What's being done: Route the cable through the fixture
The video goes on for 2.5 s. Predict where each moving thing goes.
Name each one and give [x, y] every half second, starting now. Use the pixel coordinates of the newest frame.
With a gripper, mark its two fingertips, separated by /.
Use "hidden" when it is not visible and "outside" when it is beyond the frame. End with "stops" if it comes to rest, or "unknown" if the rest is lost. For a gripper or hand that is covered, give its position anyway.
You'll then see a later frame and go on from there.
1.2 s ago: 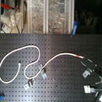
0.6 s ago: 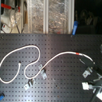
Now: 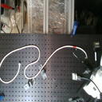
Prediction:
white cable with red band: [38, 62] [38, 61] [38, 61] [38, 60] stops
robot's right gripper: [87, 70]/[87, 69] [87, 69]/[87, 68] [87, 67]/[87, 67] [86, 66]/[86, 65] [83, 64]/[83, 64] [83, 63]/[83, 63]

